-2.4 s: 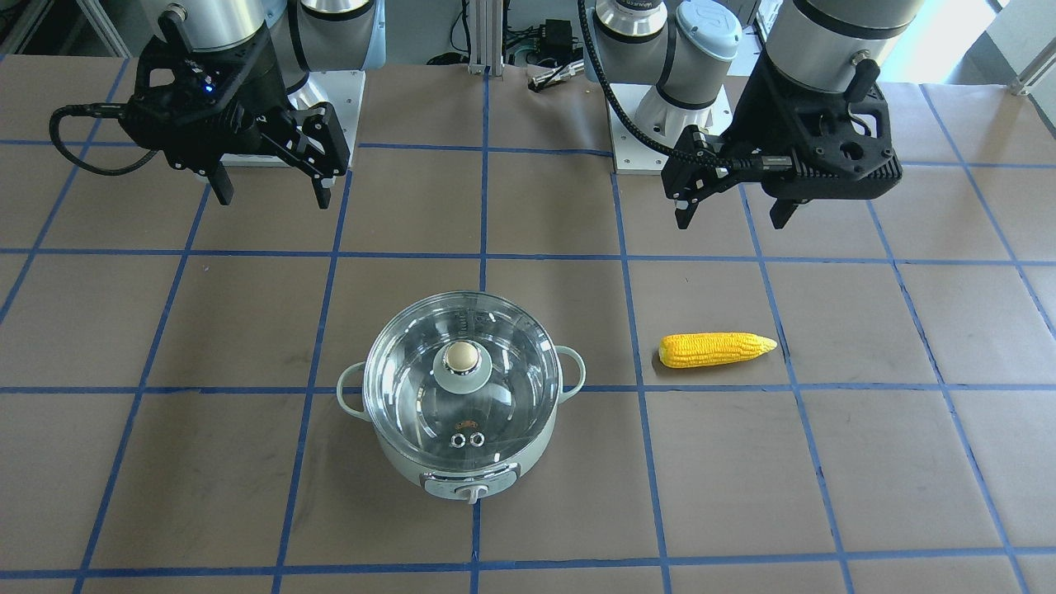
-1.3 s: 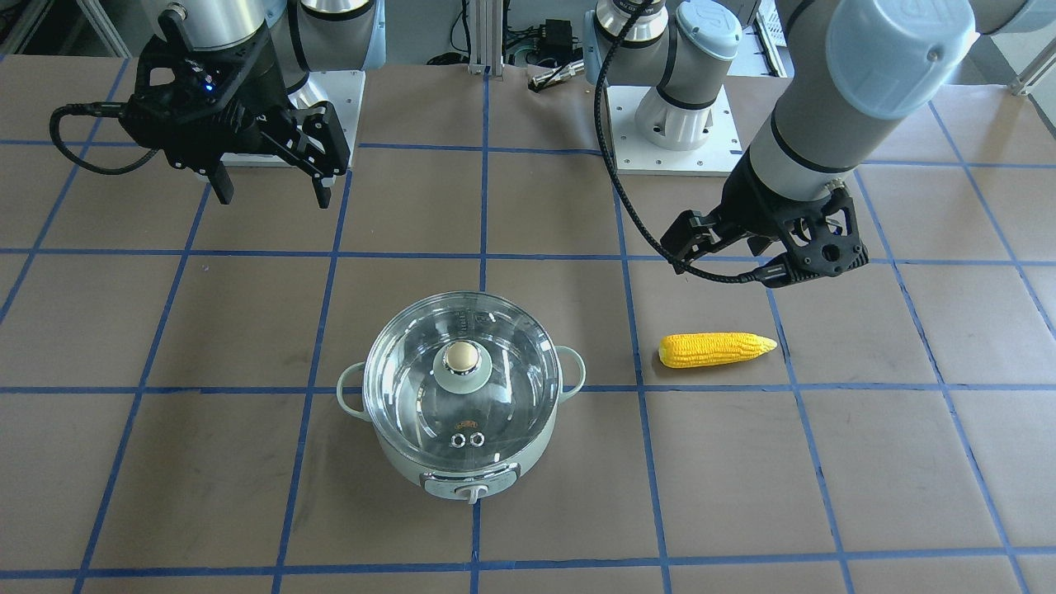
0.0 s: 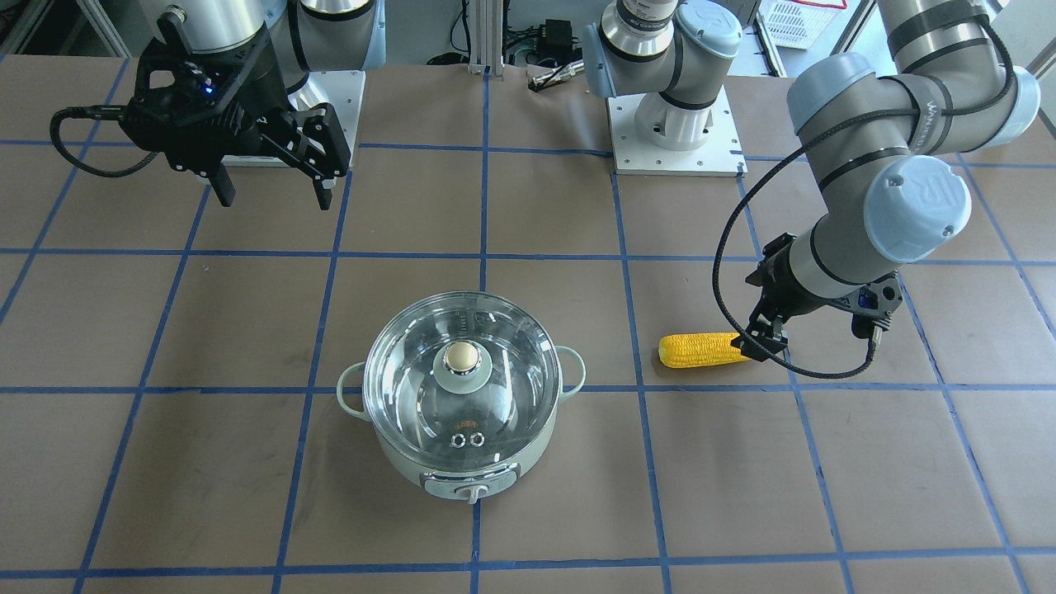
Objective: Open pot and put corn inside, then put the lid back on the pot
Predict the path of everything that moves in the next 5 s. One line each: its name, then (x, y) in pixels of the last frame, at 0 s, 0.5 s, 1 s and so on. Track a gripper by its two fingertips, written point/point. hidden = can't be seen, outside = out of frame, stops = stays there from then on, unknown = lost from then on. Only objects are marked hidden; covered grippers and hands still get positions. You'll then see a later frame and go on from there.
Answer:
glass pot lid with knob: (462, 378) (462, 378) (462, 378) (462, 378) (462, 378) (462, 378) (462, 378) (462, 378) (462, 378) (461, 377) (439, 365)
yellow corn cob: (716, 350) (716, 350) (716, 350) (716, 350) (716, 350) (715, 348) (715, 345) (716, 343) (719, 340) (723, 334) (735, 333)
robot's left gripper: (751, 284)/(738, 342) (736, 307)/(739, 363) (720, 306)/(728, 361) (717, 308)/(727, 363) (716, 314)/(726, 368) (711, 317)/(721, 370) (708, 324)/(718, 365) (710, 333)/(717, 357) (712, 331)/(718, 355) (712, 326)/(718, 343) (741, 330)/(748, 349)
robot's right gripper: (324, 210)/(233, 205) (322, 211)/(230, 206) (365, 295)/(273, 285) (479, 375)/(397, 368) (505, 379)/(429, 376) (490, 379)/(420, 377) (486, 379)/(425, 377) (485, 379)/(430, 377) (488, 378)/(438, 377) (484, 377)/(441, 376) (481, 371)/(440, 371)

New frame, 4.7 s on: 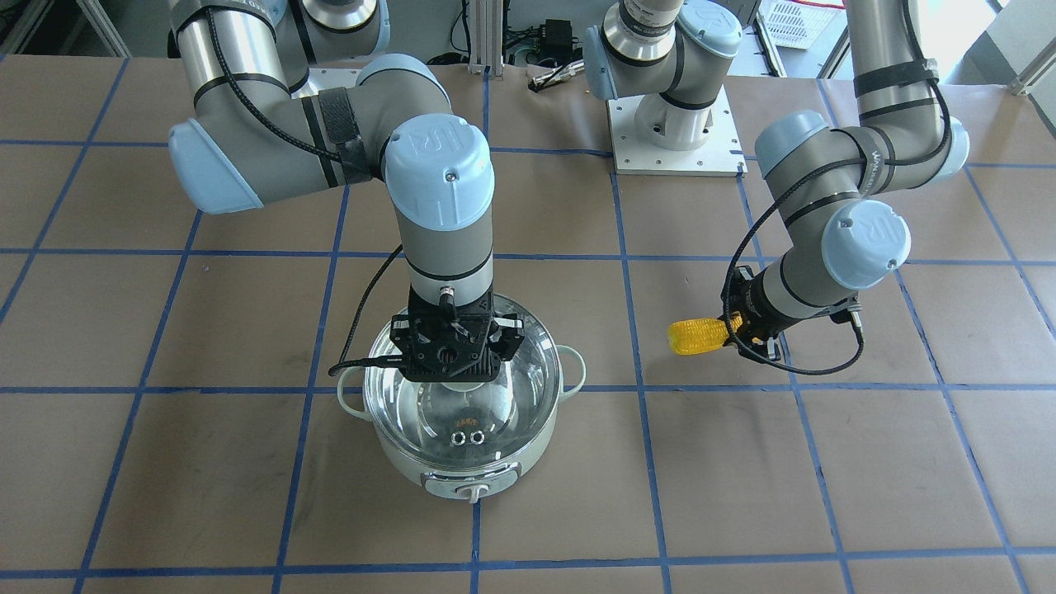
glass pot lid with knob: (460, 376) (421, 355) (342, 309) (241, 247) (240, 241) (240, 236) stops
yellow corn cob: (724, 332) (745, 335) (720, 343) (657, 355) (585, 363) (513, 370) (455, 376) (459, 373) (463, 371) (465, 374) (464, 382)
robot's left gripper: (721, 325)/(727, 343) (751, 332)/(760, 351) (731, 329)/(740, 350) (647, 351)/(655, 374) (517, 388)/(520, 413) (451, 367)/(452, 390) (451, 370)/(452, 392) (455, 370)/(456, 392) (459, 366)/(461, 388) (464, 361)/(466, 382) (465, 339)/(469, 397)
robot's right gripper: (481, 376)/(442, 375) (471, 360)/(429, 360) (338, 275)/(289, 272) (251, 226)/(200, 223) (248, 212)/(196, 209) (249, 210)/(199, 208) (252, 213)/(201, 211) stops

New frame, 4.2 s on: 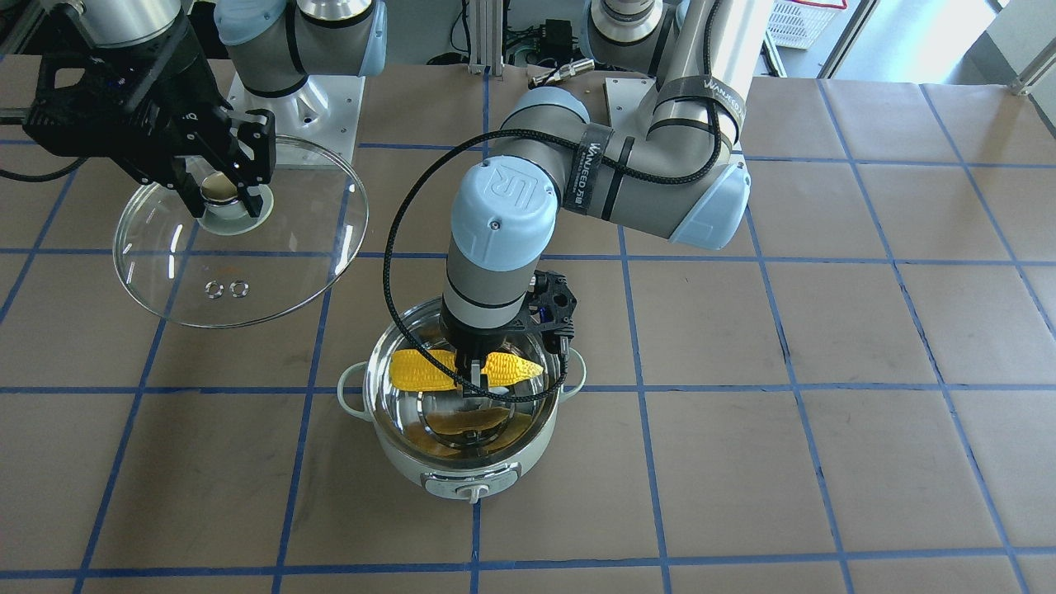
glass pot lid with knob: (241, 231) (239, 232) (237, 233) (236, 237) (252, 269) (375, 338) (450, 377) (456, 375) stops
yellow corn cob: (465, 370) (464, 378) (463, 387) stops
robot's left gripper: (462, 363)/(463, 385) (464, 353)/(467, 388) (470, 334)/(474, 399) (519, 337)/(526, 404) (604, 303)/(602, 372) (666, 254)/(635, 310) (736, 227)/(671, 256) (769, 212)/(688, 225) (828, 207)/(740, 221) (800, 182)/(713, 187) (787, 189)/(700, 187)
robot's right gripper: (254, 212)/(203, 212) (256, 213)/(206, 212) (256, 213)/(206, 212) (248, 215)/(197, 216) (263, 252)/(211, 254) (432, 347)/(386, 348) (471, 372)/(429, 371) (478, 369)/(437, 366) (482, 374)/(443, 370) stops

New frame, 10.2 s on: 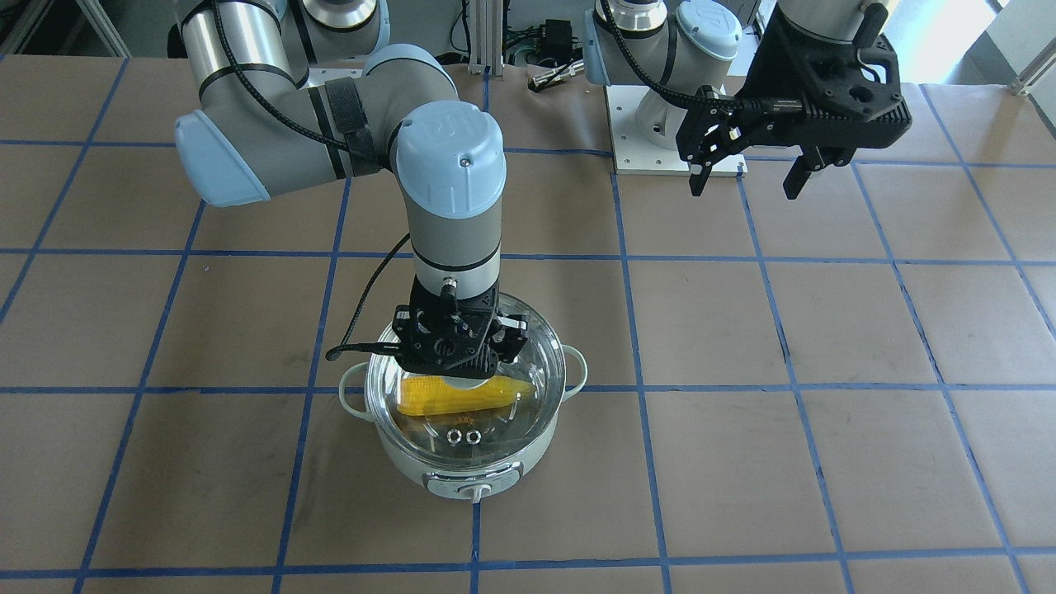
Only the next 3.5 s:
robot's right gripper: (482, 376)/(443, 372) (479, 374)/(440, 370) (478, 375)/(439, 371) (489, 376)/(429, 369) (451, 327)/(370, 318) (330, 218)/(241, 211) (308, 197)/(218, 192) (309, 196)/(219, 191)

